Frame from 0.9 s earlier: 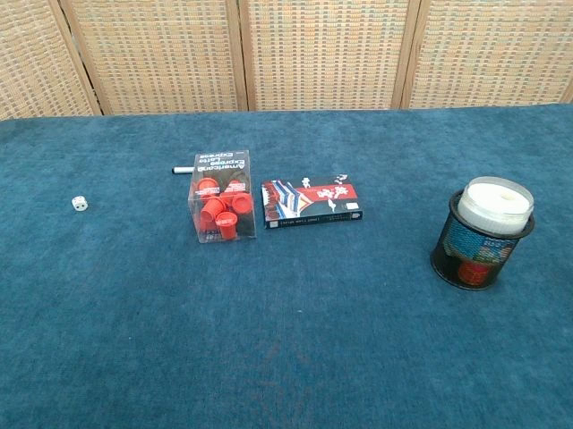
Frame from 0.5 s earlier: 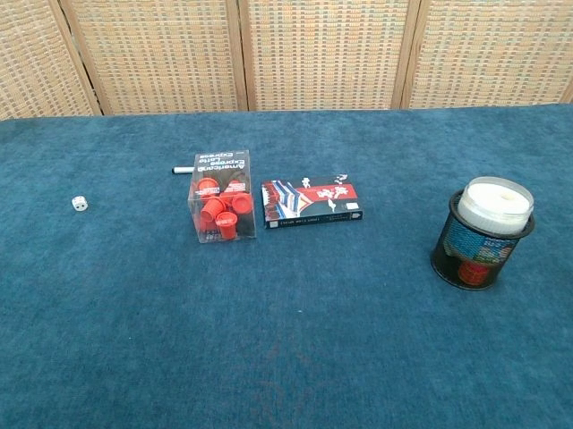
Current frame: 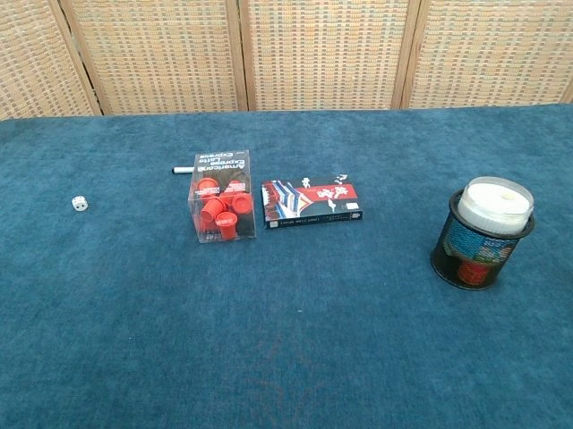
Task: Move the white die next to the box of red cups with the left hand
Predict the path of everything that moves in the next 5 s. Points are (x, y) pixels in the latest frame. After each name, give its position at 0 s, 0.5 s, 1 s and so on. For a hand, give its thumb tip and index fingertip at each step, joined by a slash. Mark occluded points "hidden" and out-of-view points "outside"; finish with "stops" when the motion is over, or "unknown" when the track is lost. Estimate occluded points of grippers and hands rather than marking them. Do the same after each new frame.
left robot hand: outside outside outside (9, 178)/(17, 154) (37, 191)/(43, 170) (56, 198)/(60, 180) (67, 202)/(72, 184) (76, 207)/(80, 190) (81, 206)/(85, 192) (80, 207)/(85, 196) (79, 209)/(85, 199)

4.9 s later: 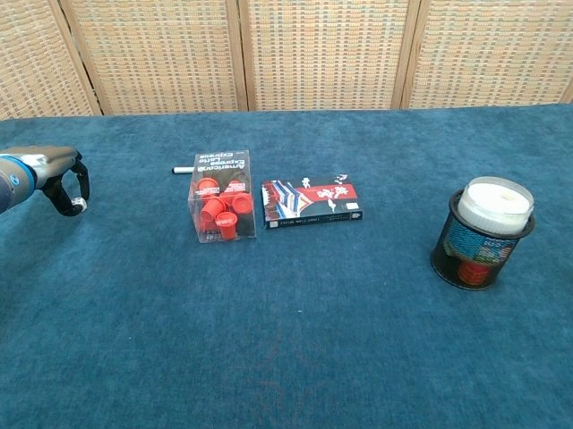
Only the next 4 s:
white die: (79, 205) (77, 206) (106, 176) (138, 145) (140, 144) (181, 223) (171, 231) stops
left robot hand: (80, 209)/(86, 198) (78, 209)/(83, 200) (107, 178)/(113, 169) (138, 147)/(145, 139) (140, 147)/(146, 137) (131, 159)/(146, 120) (80, 194)/(99, 146) outside outside

